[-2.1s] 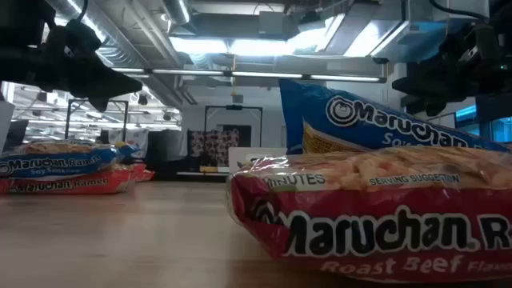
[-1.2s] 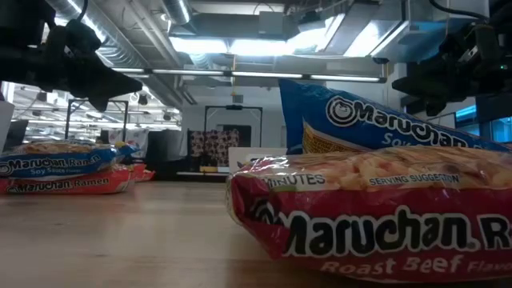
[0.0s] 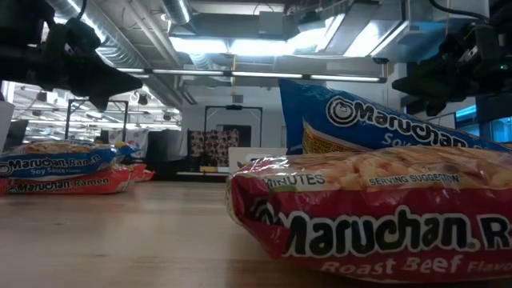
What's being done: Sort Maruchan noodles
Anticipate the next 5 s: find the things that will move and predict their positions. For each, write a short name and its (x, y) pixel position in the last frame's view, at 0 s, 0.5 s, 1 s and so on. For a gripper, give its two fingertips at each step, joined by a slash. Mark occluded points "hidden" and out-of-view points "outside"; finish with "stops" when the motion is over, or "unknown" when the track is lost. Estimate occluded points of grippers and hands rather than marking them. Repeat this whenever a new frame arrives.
robot's left gripper: (142, 83)/(142, 83) (145, 52)/(145, 52) (156, 46)/(156, 45) (203, 56)/(203, 56) (236, 63)/(237, 62) (279, 98)/(279, 84) (288, 96)/(290, 82) (261, 138)/(265, 126) (231, 169)/(234, 159) (240, 199)/(243, 192) (251, 194)/(255, 185)
robot's right gripper: (397, 82)/(396, 82) (397, 82)/(396, 82) (394, 72)/(394, 73) (393, 76)/(393, 76) (394, 74)/(394, 74) (392, 75)/(392, 77) (389, 78)/(378, 99) (372, 94)/(358, 118) (355, 147)/(355, 173) (333, 161)/(340, 186) (330, 164)/(339, 187)

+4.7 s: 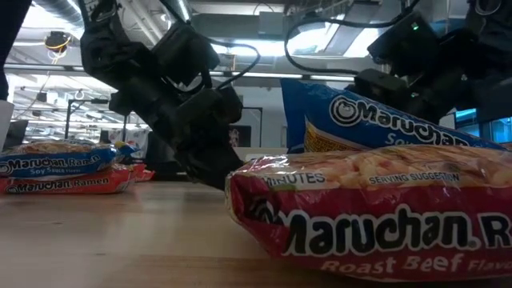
blue soy sauce ramen packet: hidden hidden hidden (284, 170) (279, 164) (270, 154) (261, 144) (255, 134) (250, 129) (251, 127) (254, 123)
robot's left gripper: (248, 197)/(251, 189) (253, 191)/(256, 181) (256, 188)/(259, 178) (258, 184)/(260, 174) (240, 144)/(240, 131) (259, 101)/(262, 86) (258, 102)/(261, 82) (250, 113)/(250, 92) (253, 137)/(255, 121) (258, 131)/(259, 120) (258, 129)/(258, 122)
robot's right gripper: (328, 161)/(336, 184) (334, 168)/(345, 192) (317, 162)/(325, 189) (318, 163)/(319, 172) (319, 162)/(317, 169) (295, 143)/(293, 148) (281, 140)/(280, 143) (274, 130)/(272, 133) (270, 123)/(269, 127) (270, 122)/(269, 126) (283, 93)/(276, 107)

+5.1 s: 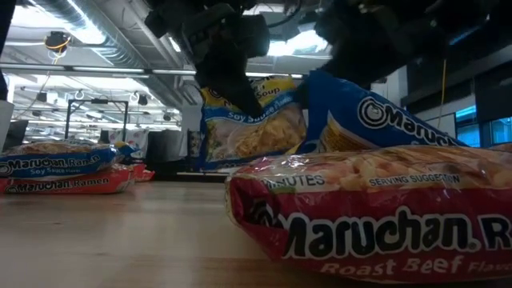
blue soy sauce ramen packet: (254, 122) (263, 90) (262, 87) (255, 134) (254, 145) (247, 153) (244, 160) stops
white bin with handle slot: hidden (260, 166) (260, 166) (260, 166) (259, 166) (253, 166) stops
robot's left gripper: (260, 124)/(259, 116) (268, 90)/(269, 87) (266, 87)/(267, 87) (259, 132)/(259, 134) (257, 146)/(257, 148) (250, 151)/(250, 153) (252, 157)/(251, 160) (256, 153)/(255, 159) (255, 147)/(254, 153) (259, 145)/(258, 151) (262, 116)/(263, 122)
robot's right gripper: (297, 87)/(288, 101) (322, 68)/(312, 74) (328, 90)/(323, 97) (333, 105)/(330, 115) stops

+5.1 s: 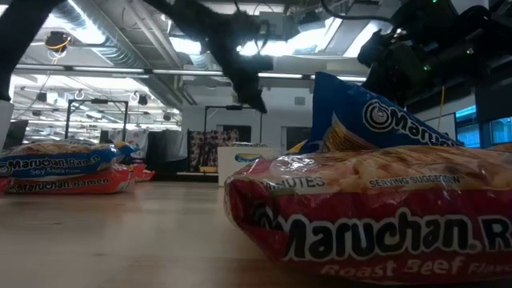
blue soy sauce ramen packet: (385, 146) (385, 146) (385, 146) (374, 145) (357, 145) (340, 144) (332, 144) (327, 142) (324, 136) (324, 127) (329, 108)
red roast beef ramen packet: (398, 216) (398, 216) (398, 216) (390, 218) (377, 221) (364, 224) (356, 225) (349, 228) (343, 236) (338, 243) (338, 244)
robot's left gripper: (265, 106)/(267, 111) (288, 83)/(293, 83) (295, 66)/(302, 57) (280, 83)/(301, 52) (243, 147)/(273, 115) (285, 183)/(325, 138) (291, 216)/(330, 170) (315, 200)/(330, 183) (328, 163)/(332, 156) (326, 98)/(326, 98) (323, 83)/(323, 83)
robot's right gripper: (333, 106)/(331, 117) (334, 104)/(331, 117) (379, 75)/(359, 104) (483, 67)/(427, 107) (510, 177)/(441, 187) (461, 189)/(404, 186) (447, 185)/(397, 182) (440, 183)/(394, 180) (452, 125)/(408, 134) (388, 87)/(370, 97) (396, 116)/(372, 128)

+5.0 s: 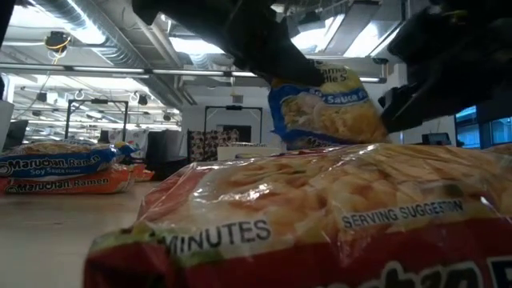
blue soy sauce ramen packet: (329, 108) (346, 86) (350, 76) (345, 79) (336, 84) (324, 84) (314, 79) (314, 74) (309, 70) (289, 69) (261, 97)
robot's left gripper: (323, 83)/(323, 83) (336, 60)/(336, 60) (341, 49)/(341, 49) (336, 56)/(341, 50) (312, 55)/(324, 29) (315, 82)/(327, 60) (306, 77)/(316, 59) (314, 88)/(323, 70) (316, 85)/(321, 75) (287, 77)/(288, 73) (260, 104)/(260, 105)
robot's right gripper: (396, 116)/(372, 128) (378, 85)/(360, 105) (374, 67)/(359, 87) (366, 79)/(362, 84) (359, 85)/(356, 87) (340, 79)/(338, 81) (337, 73)/(335, 76) (334, 66)/(332, 68) (337, 63)/(330, 69) (367, 58)/(355, 70) (357, 96)/(350, 104)

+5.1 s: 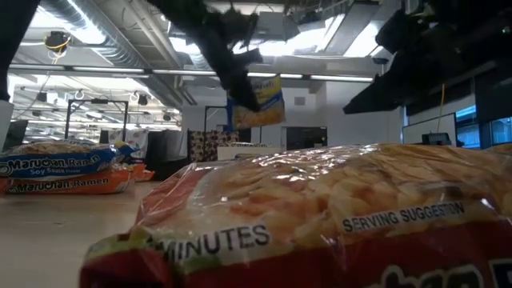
blue soy sauce ramen packet: (256, 102) (251, 134) (248, 134) (245, 143) (242, 152) (239, 159) stops
white bin with handle slot: (250, 166) (250, 166) (247, 166) (243, 166) (239, 166) stops
robot's left gripper: (259, 112)/(259, 112) (254, 145)/(254, 146) (251, 144)/(251, 145) (239, 156)/(239, 156) (242, 160)/(242, 162) (241, 149)/(241, 153) (244, 140)/(244, 145) (257, 98)/(259, 99) (271, 57)/(273, 52) (231, 82)/(233, 74) (118, 108)/(119, 100)
robot's right gripper: (352, 99)/(346, 106) (348, 104)/(343, 111) (349, 104)/(343, 111) (348, 103)/(343, 111) (350, 98)/(343, 108) (352, 97)/(344, 108) (352, 95)/(343, 106) (351, 92)/(342, 103) (353, 89)/(343, 102) (357, 88)/(345, 102) (358, 96)/(345, 108)

